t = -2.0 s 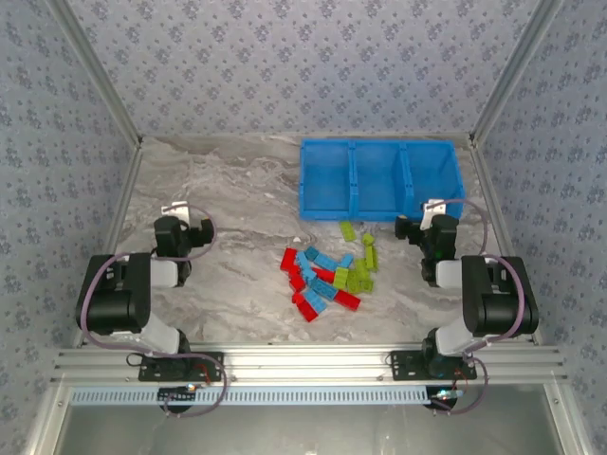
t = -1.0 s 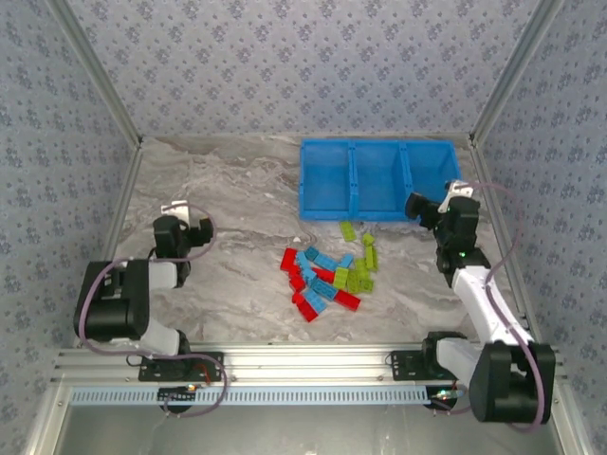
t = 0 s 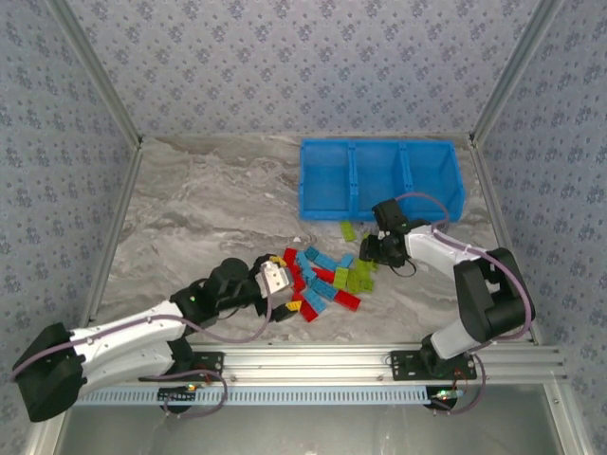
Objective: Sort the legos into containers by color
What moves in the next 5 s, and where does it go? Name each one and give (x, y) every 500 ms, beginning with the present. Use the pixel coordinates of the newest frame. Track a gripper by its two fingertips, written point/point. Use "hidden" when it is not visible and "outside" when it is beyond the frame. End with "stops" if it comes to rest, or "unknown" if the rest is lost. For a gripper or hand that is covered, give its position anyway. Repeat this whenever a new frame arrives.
long green brick: (371, 258) (399, 223) (428, 189) (424, 196) (422, 198) (422, 198) (422, 198) (422, 198) hidden hidden hidden
long blue brick: (309, 276) (309, 276) (309, 276) (309, 276) (309, 276) hidden hidden hidden (371, 196) stops
robot's left gripper: (286, 267)/(299, 301) (283, 263)/(298, 298) (271, 252)/(292, 283) (243, 237)/(274, 258) (243, 239)/(273, 261) (246, 244)/(274, 269) (247, 246)/(274, 271) (253, 250)/(278, 277) (253, 250)/(278, 277) (243, 248)/(272, 265) (271, 248)/(293, 248)
robot's right gripper: (365, 255)/(383, 259) (373, 249)/(382, 251) (435, 179)/(443, 184) (426, 183)/(440, 191) (366, 191)/(383, 194) (309, 278)/(326, 267) (306, 278)/(314, 271) (362, 199)/(370, 198) (379, 185)/(388, 186) (367, 190)/(384, 192) (328, 255)/(354, 250)

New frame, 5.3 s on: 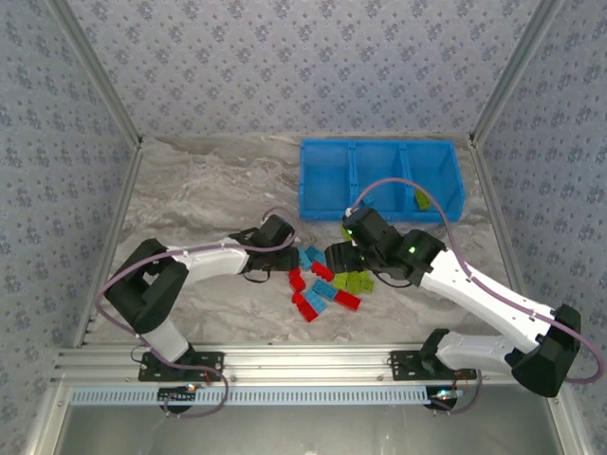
robot's left gripper: (276, 259)/(292, 259) (281, 255)/(289, 255) (308, 208)/(316, 209) (323, 184)/(335, 186) (314, 188)/(330, 193) (284, 268)/(301, 289) (274, 267)/(295, 295) (275, 265)/(296, 293) (277, 265)/(299, 292) (276, 267)/(297, 295) (280, 265)/(301, 293)
robot's right gripper: (332, 257)/(360, 251) (332, 257)/(360, 252) (339, 248)/(368, 244) (354, 251)/(383, 251) (366, 252)/(397, 258) (362, 238)/(385, 245) (359, 235)/(371, 236) (368, 238)/(376, 239) (358, 248)/(376, 253) (371, 250)/(377, 253) (433, 184)/(439, 189)

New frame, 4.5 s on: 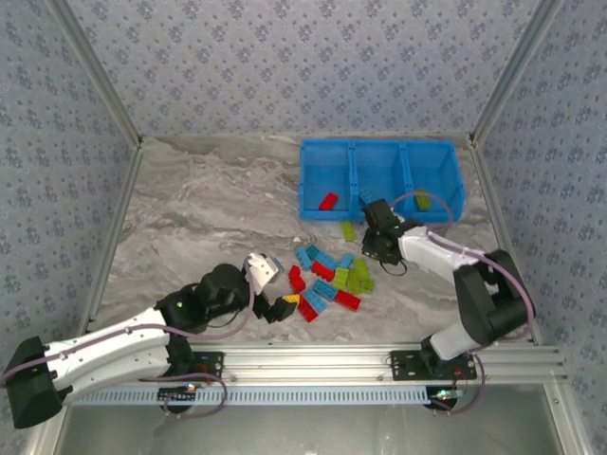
small red brick: (294, 272) (294, 272) hidden hidden hidden hidden hidden (339, 183) stops
robot's left gripper: (276, 268)/(297, 296) (280, 264)/(301, 292) (254, 260)/(285, 267) (268, 265)/(297, 263) (285, 269)/(299, 269) (290, 259)/(297, 259) (328, 179)/(335, 180) (326, 178)/(339, 179) (273, 201)/(289, 205) (237, 268)/(263, 279) (232, 272)/(261, 284)
robot's right gripper: (372, 249)/(378, 251) (436, 180)/(442, 184) (427, 177)/(440, 186) (361, 207)/(384, 212) (343, 255)/(367, 253) (336, 254)/(361, 252) (355, 243)/(381, 243) (362, 251)/(389, 253) (329, 257)/(355, 254) (290, 260)/(308, 252) (292, 265)/(298, 261)

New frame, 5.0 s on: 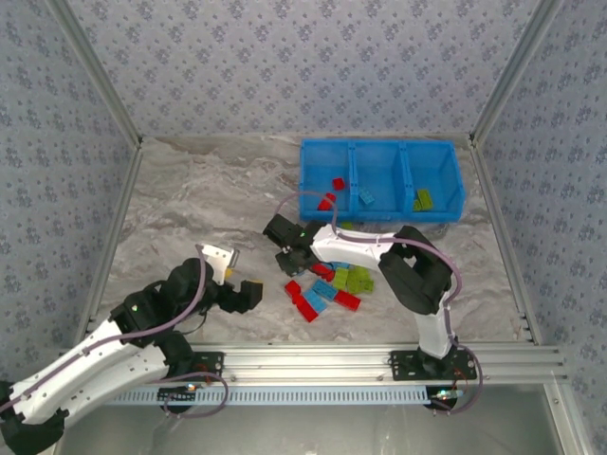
long blue brick: (294, 265) hidden hidden (382, 184) stops
small red brick: (292, 288) (292, 288) (292, 288) (292, 288) hidden hidden hidden hidden (330, 193) (323, 185) (319, 180)
robot's left gripper: (232, 272)/(261, 284) (257, 274)/(280, 289) (257, 274)/(283, 282) (243, 285)/(271, 283) (268, 290)/(298, 283) (282, 287)/(304, 282) (281, 284)/(294, 281) (302, 197)/(314, 194) (322, 174)/(337, 173) (307, 169)/(329, 170) (256, 237)/(274, 256)
robot's right gripper: (292, 265)/(298, 261) (328, 216)/(335, 215) (375, 176)/(381, 177) (372, 172)/(385, 174) (329, 240)/(355, 234) (341, 254)/(369, 248) (340, 258)/(368, 252) (347, 247)/(375, 242) (358, 255)/(387, 253) (358, 256)/(388, 257) (347, 248)/(372, 247)

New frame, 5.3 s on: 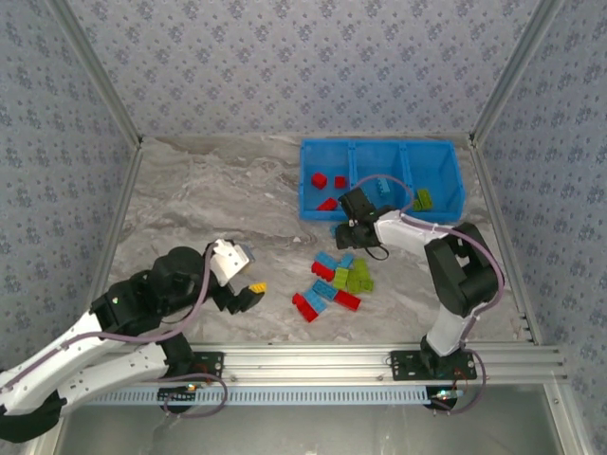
robot's left gripper: (243, 252)/(265, 283) (244, 260)/(265, 294) (244, 260)/(265, 295) (240, 251)/(263, 284) (231, 245)/(256, 276) (231, 245)/(257, 275) (238, 250)/(262, 280) (238, 251)/(262, 282) (238, 252)/(261, 282) (237, 251)/(261, 281) (234, 249)/(262, 272)
robot's right gripper: (344, 240)/(364, 238) (345, 238)/(356, 236) (352, 242)/(362, 241) (428, 197)/(438, 201) (421, 177)/(437, 185) (348, 214)/(372, 216) (329, 234)/(350, 231) (330, 231)/(340, 229) (364, 204)/(375, 204) (374, 180)/(389, 183) (372, 181)/(391, 184)

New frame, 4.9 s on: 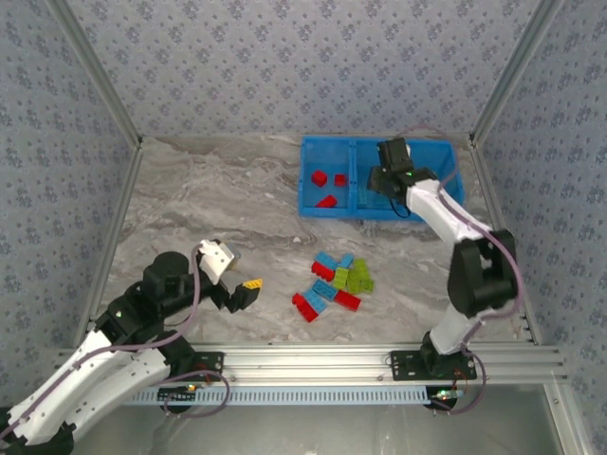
long red brick: (322, 271) (322, 271) hidden hidden hidden hidden hidden hidden hidden hidden (317, 200)
robot's left gripper: (236, 251)/(261, 279) (255, 257)/(286, 257) (298, 266)/(328, 266) (301, 270)/(328, 271) (287, 269)/(317, 271) (291, 266)/(320, 272) (294, 265)/(313, 271) (312, 214)/(333, 219) (316, 175)/(343, 182) (291, 189)/(323, 204) (247, 242)/(268, 278)
robot's right gripper: (376, 179)/(392, 182) (341, 236)/(368, 235) (351, 246)/(383, 249) (354, 250)/(387, 254) (355, 249)/(388, 253) (357, 249)/(390, 253) (355, 250)/(389, 254) (345, 246)/(377, 248) (359, 244)/(390, 248) (357, 250)/(389, 257) (339, 253)/(360, 262)

